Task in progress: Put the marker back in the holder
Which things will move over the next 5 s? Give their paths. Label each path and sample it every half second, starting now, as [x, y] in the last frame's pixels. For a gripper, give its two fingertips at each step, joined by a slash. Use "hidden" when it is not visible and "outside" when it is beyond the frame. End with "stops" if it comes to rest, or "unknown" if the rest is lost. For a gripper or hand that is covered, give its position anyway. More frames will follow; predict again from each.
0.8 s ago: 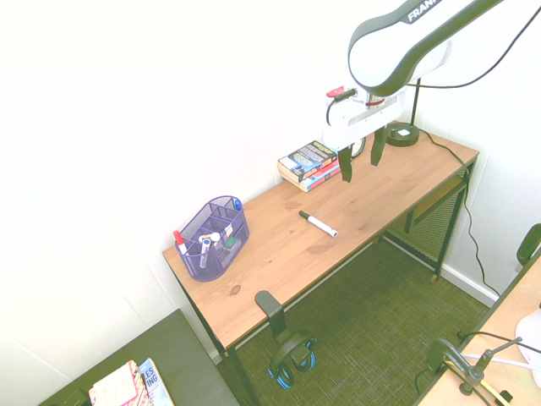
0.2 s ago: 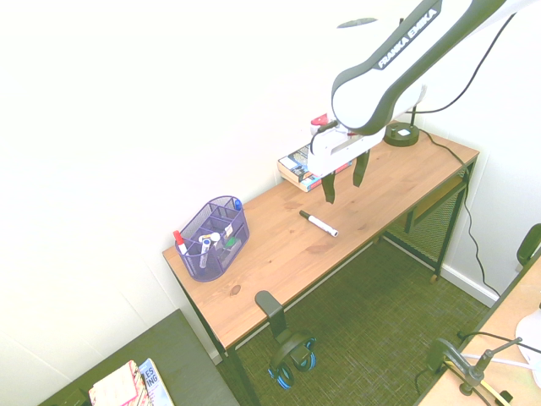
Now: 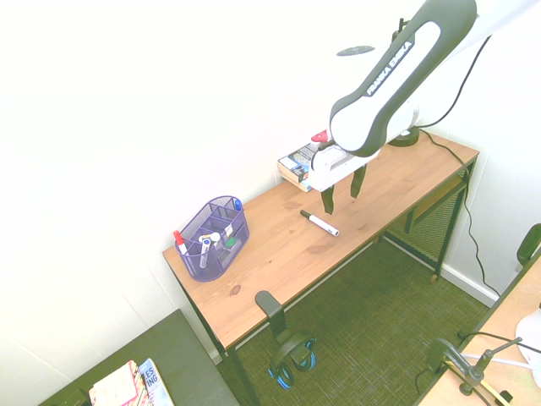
white marker with black cap: [319, 223] [319, 223] [319, 223] [315, 222] [312, 220] [277, 196] [233, 185] [215, 192] [212, 201] [217, 200] [214, 206]
robot gripper: [329, 213]/[354, 197] [317, 222]/[341, 209] [317, 232]/[338, 218] [317, 230]/[332, 221] [317, 229]/[326, 224] [282, 205]/[290, 202] [233, 190]/[242, 190] [212, 192]/[221, 195] [207, 200]/[216, 203] [209, 197]/[217, 200] [205, 200]/[212, 205]

